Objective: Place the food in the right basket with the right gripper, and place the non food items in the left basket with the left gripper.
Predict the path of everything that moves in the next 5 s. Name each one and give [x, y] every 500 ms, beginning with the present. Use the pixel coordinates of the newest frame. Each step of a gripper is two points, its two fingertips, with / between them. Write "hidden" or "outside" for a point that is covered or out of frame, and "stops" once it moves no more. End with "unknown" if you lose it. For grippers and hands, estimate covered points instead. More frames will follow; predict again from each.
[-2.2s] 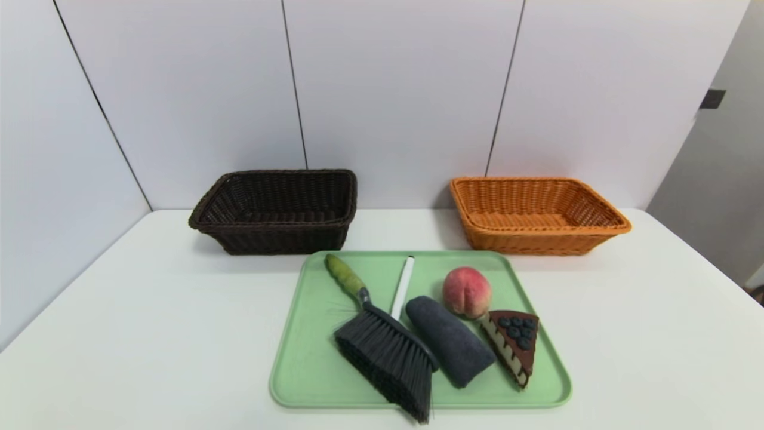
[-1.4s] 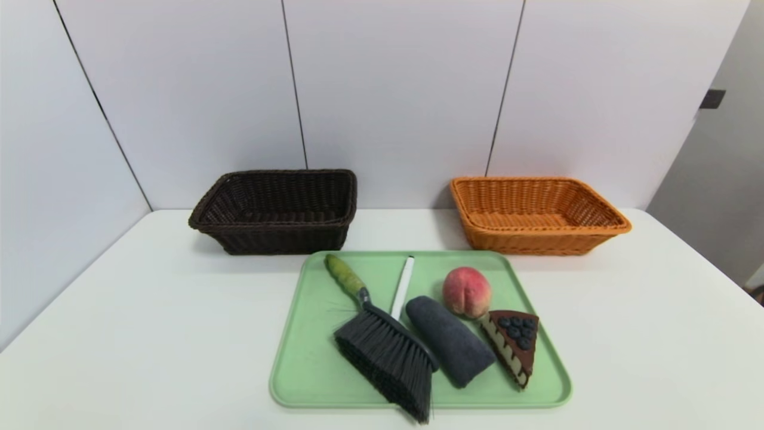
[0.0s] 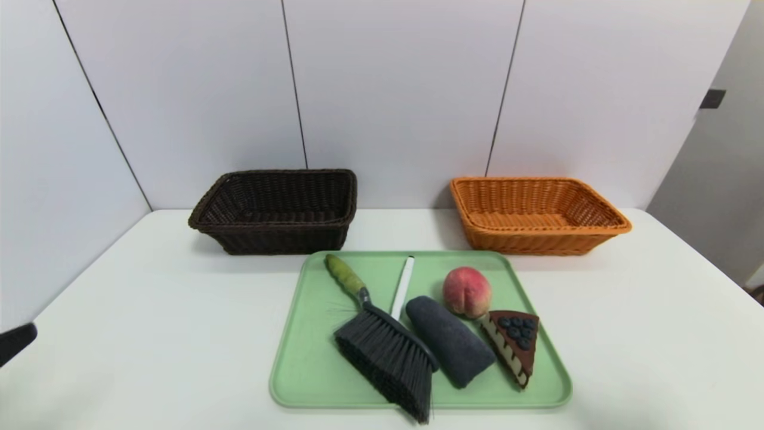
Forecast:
left gripper: [36, 331]/[33, 326] [125, 297]/[123, 292] [215, 263]/[213, 258] [283, 244]/[281, 239] [306, 254]/[309, 251] [330, 265]/[336, 262] [339, 274]/[352, 270] [334, 280]/[359, 272] [330, 283]/[362, 273] stops
right gripper: outside outside outside [599, 234]/[602, 230] [581, 241]/[584, 237] [563, 248]/[566, 244] [550, 252]/[553, 249] [541, 257]/[544, 253] [536, 260]/[539, 256] stops

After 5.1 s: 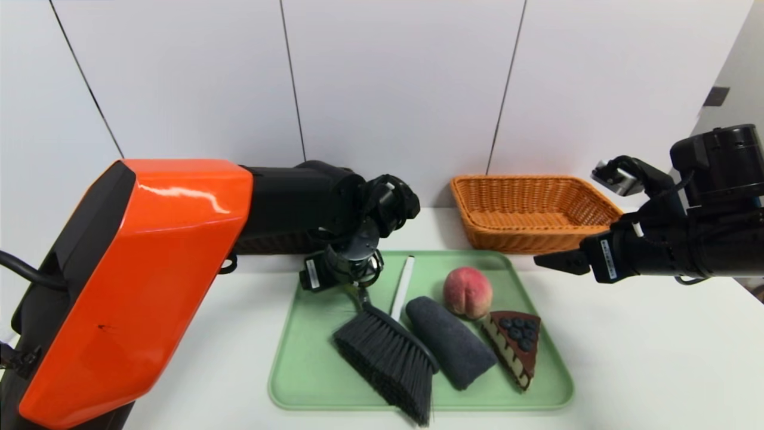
hand brush with green handle: [381, 342] [381, 342] [381, 342] [379, 342] [368, 347] [349, 356] [341, 363] [331, 365] [308, 363] [284, 361] [253, 344]
left gripper: [327, 288]/[364, 275] [328, 288]/[364, 275] [332, 288]/[361, 277] [336, 287]/[357, 279] [335, 286]/[354, 279] [330, 282]/[350, 276] [323, 276]/[344, 271] [313, 271]/[335, 266] [288, 264]/[311, 258] [263, 257]/[287, 250] [218, 238]/[244, 231]

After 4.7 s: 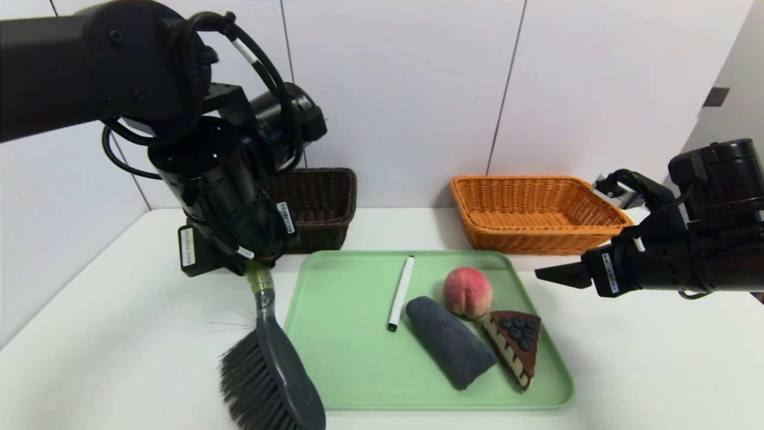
hand brush with green handle: [270, 354] [239, 335] [214, 315] [199, 301] [190, 286] [175, 247] [155, 195] [138, 145] [174, 129] [207, 131] [231, 152]
left gripper: [241, 248]/[266, 241] [199, 230]/[226, 223] [168, 219]/[196, 210] [149, 212]/[180, 202] [135, 201]/[172, 193] [129, 172]/[164, 165] [139, 120]/[148, 112] [151, 72]/[136, 62] [195, 69]/[178, 63] [236, 90]/[214, 85] [259, 118]/[240, 112]
right gripper: [535, 275]/[537, 271] [535, 276]/[537, 273] [536, 281]/[538, 277] [539, 288]/[541, 285] [541, 289]/[543, 285] [541, 289]/[544, 286] [545, 290]/[547, 287] [548, 292]/[550, 288] [550, 294]/[552, 291] [555, 300]/[558, 296] [558, 303]/[560, 299]

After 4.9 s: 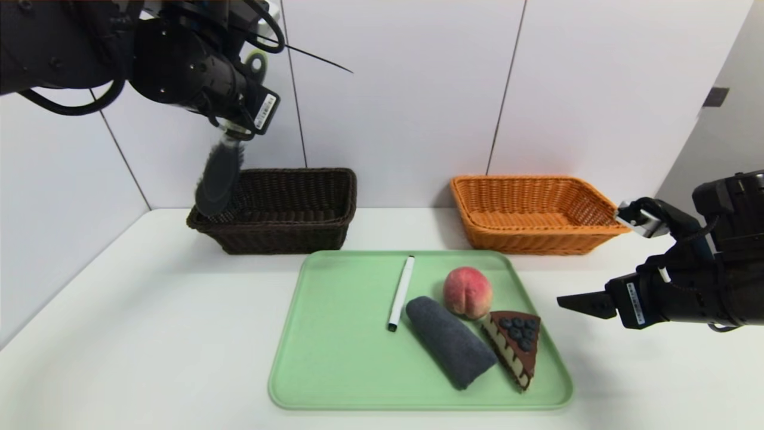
hand brush with green handle: [229, 150] [242, 162] [247, 170] [252, 177] [257, 185] [261, 188] [264, 189] [265, 190] [284, 199] [298, 208] [298, 208]
left gripper: [258, 116]/[239, 110] [269, 133]/[251, 127] [275, 144]/[257, 138] [280, 154]/[263, 148] [285, 165]/[269, 159] [300, 166]/[264, 151] [301, 146]/[264, 130] [308, 139]/[271, 125] [309, 126]/[272, 113] [307, 121]/[269, 110] [298, 134]/[255, 128]

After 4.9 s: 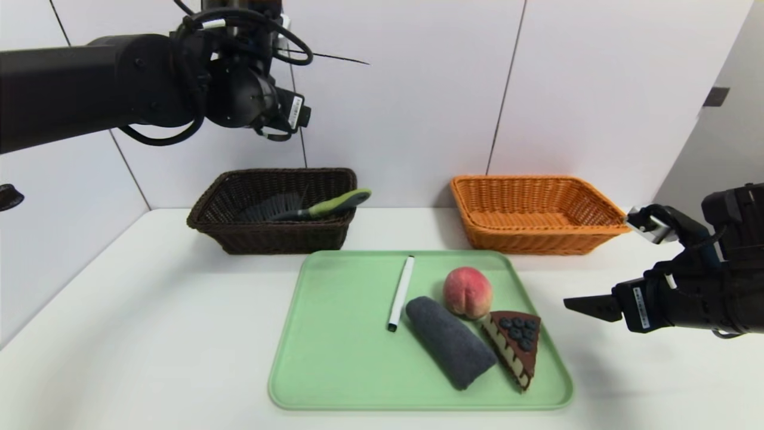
left gripper: [304, 122]/[264, 113] [283, 165]/[235, 165] [303, 190]/[254, 190] [304, 206]/[263, 199] [305, 215]/[270, 203] [341, 215]/[299, 204] [385, 225]/[334, 220] [417, 253]/[365, 253] [420, 281]/[378, 280] [414, 292]/[375, 289] [406, 295]/[384, 291]
right gripper: [563, 303]/[566, 300] [565, 286]/[568, 283] [575, 264]/[583, 258] [587, 260]/[617, 242] [595, 251]/[643, 226] [583, 253]/[627, 234] [578, 257]/[619, 239] [578, 265]/[618, 244] [579, 273]/[618, 251] [580, 281]/[621, 257] [585, 285]/[624, 262]

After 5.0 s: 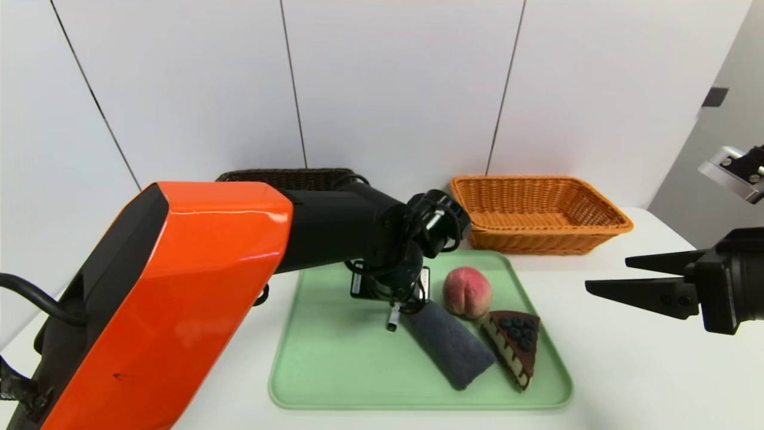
white marker pen: [401, 293] [394, 290] [384, 272] [371, 248] [326, 206] [273, 173] [248, 164] [249, 172] hidden hidden hidden
left gripper: [406, 295]/[384, 291] [399, 294]/[389, 291] [389, 275]/[380, 272] [376, 250]/[366, 248] [332, 207]/[321, 203] [278, 177]/[269, 171] [252, 168]/[246, 162] [253, 175]/[248, 169] [265, 195]/[257, 181] [266, 185]/[255, 169] [280, 162]/[267, 148]

